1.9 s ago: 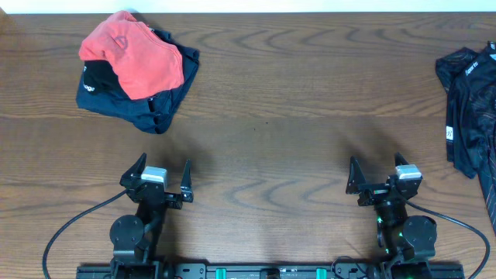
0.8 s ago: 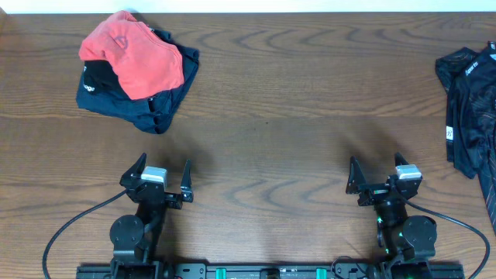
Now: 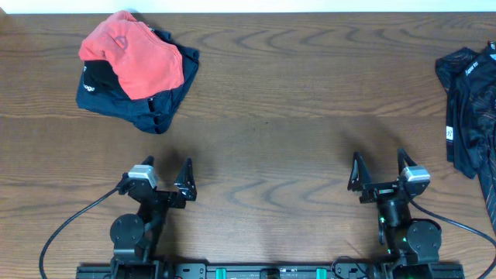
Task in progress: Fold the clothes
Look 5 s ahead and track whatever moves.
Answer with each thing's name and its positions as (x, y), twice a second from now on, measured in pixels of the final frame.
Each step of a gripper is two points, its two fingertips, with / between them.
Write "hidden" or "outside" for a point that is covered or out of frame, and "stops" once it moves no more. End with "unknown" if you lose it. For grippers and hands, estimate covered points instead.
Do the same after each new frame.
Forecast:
black printed cycling jersey: (474, 115) (474, 115) (474, 115) (474, 115) (474, 115) (473, 114) (470, 113) (469, 113) (469, 113) (469, 113) (458, 119)
robot's left gripper: (150, 159)/(188, 161) (154, 152)/(191, 147) (153, 131)/(192, 121) (161, 132)/(198, 123) (162, 131)/(199, 123) (162, 131)/(199, 123) (162, 131)/(199, 123) (162, 131)/(199, 123) (163, 139)/(200, 131) stops
robot's right gripper: (358, 153)/(398, 150) (357, 143)/(397, 142) (373, 108)/(413, 117) (427, 124)/(456, 143) (434, 133)/(449, 145) (441, 135)/(454, 144) (434, 135)/(434, 135) (354, 121)/(354, 121) (403, 119)/(423, 133) (422, 138)/(438, 151) (427, 146)/(427, 146)

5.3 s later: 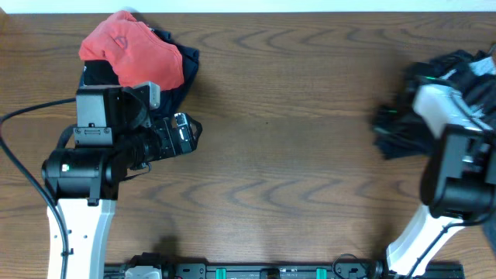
black printed cycling jersey: (449, 124) (399, 146) (371, 150) (367, 147) (368, 148) (369, 149) (369, 149) (362, 149) (345, 148) (326, 147) (311, 145)
robot's left gripper: (162, 135)/(200, 127) (146, 133)/(188, 127) (160, 143)/(200, 138) (233, 150)/(268, 156) (279, 159)/(306, 171) (291, 171)/(314, 172) (304, 168)/(305, 169) (268, 128)/(268, 128) (248, 110)/(249, 110) (212, 105)/(213, 105) (211, 105)/(211, 104)
robot's right gripper: (375, 138)/(375, 138) (277, 163)/(277, 163) (294, 145)/(305, 144) (332, 120)/(355, 121) (377, 126)/(399, 135) (381, 128)/(403, 137) (383, 128)/(408, 138) (411, 142)/(438, 162) (396, 183)/(417, 204) (386, 198)/(407, 219) (366, 200)/(381, 215)

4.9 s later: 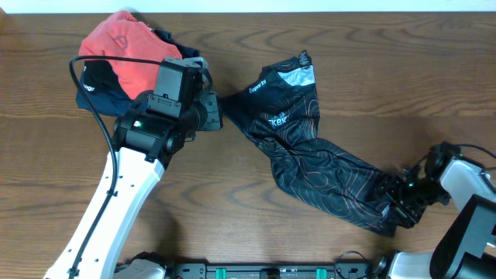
black printed cycling jersey: (312, 146) (310, 143) (308, 141) (307, 139) (307, 139) (313, 142) (325, 147) (325, 150) (327, 144) (343, 132) (348, 133)
robot's left gripper: (211, 104)/(211, 104) (209, 110)/(210, 110) (207, 110)/(208, 110) (207, 109)/(208, 109) (206, 111)/(207, 111) (205, 114)/(206, 114) (196, 100)/(197, 100) (158, 100)/(159, 101) (213, 46)/(214, 46) (176, 48)/(177, 49) (114, 91)/(115, 91)
robot's right gripper: (369, 201)/(387, 219) (372, 189)/(372, 189) (399, 172)/(402, 175) (381, 189)/(396, 202) (375, 193)/(375, 193) (405, 156)/(405, 156) (462, 132)/(462, 132) outside outside outside outside

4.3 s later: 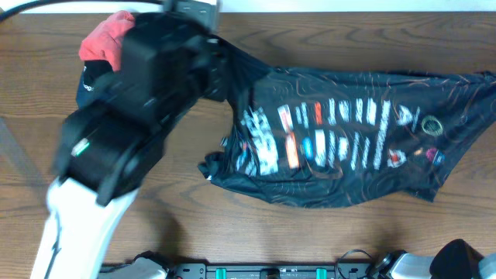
black printed cycling jersey: (341, 132) (346, 133) (351, 134) (353, 134) (344, 131) (337, 128) (337, 128) (340, 130) (347, 135) (355, 141) (355, 141)
robot's left gripper: (214, 41)/(215, 41) (117, 94)/(119, 94) (165, 29)/(167, 29) outside outside/(248, 9) (184, 81)/(227, 91) (198, 151)/(235, 153) (200, 161)/(237, 162) (201, 160)/(238, 162) (205, 161)/(241, 162) (266, 140)/(266, 140)
robot's right gripper: outside outside outside outside (483, 23)/outside (467, 92)/(488, 110) (446, 140)/(462, 155) (442, 187)/(460, 205) (465, 210)/(465, 210) (486, 164)/(489, 177) (455, 105)/(461, 115)

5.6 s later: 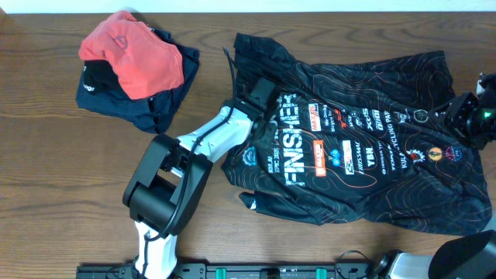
black printed cycling jersey: (353, 140) (346, 133) (346, 133) (346, 133) (346, 133) (346, 134) (344, 136) (346, 134) (349, 131) stops
robot's left gripper: (259, 136)/(260, 136) (235, 82)/(236, 83) (197, 103)/(224, 109) (222, 179)/(243, 180) (222, 186)/(248, 188) (220, 194)/(249, 195) (235, 194)/(242, 194) (237, 200)/(238, 200) (225, 156)/(251, 155) (224, 166)/(251, 167) (224, 166)/(251, 168)
robot's right gripper: (430, 114)/(438, 121) (430, 116)/(438, 124) (432, 118)/(444, 129) (435, 122)/(450, 135) (434, 125)/(449, 138) (434, 126)/(449, 139) (433, 128)/(448, 141) (433, 128)/(448, 141) (426, 136)/(441, 149) (428, 173)/(442, 192) (445, 229)/(450, 253)

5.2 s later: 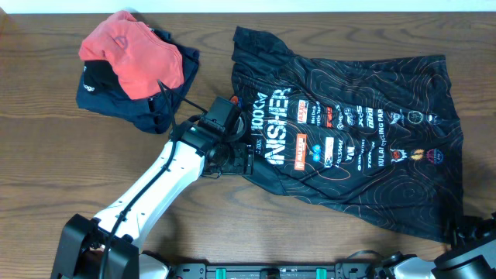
black printed cycling jersey: (349, 130) (347, 128) (343, 124) (342, 123) stops
robot's left gripper: (224, 166)/(252, 167) (224, 165)/(252, 166) (225, 167)/(253, 168) (240, 179)/(267, 184) (247, 183)/(261, 185) (245, 187)/(246, 187) (237, 176)/(258, 178) (246, 178)/(247, 178) (238, 177)/(253, 177) (241, 180)/(242, 180) (244, 168)/(244, 168)
robot's right gripper: (447, 237)/(449, 256) (444, 238)/(444, 238) (464, 192)/(464, 192) (465, 162)/(465, 162) stops

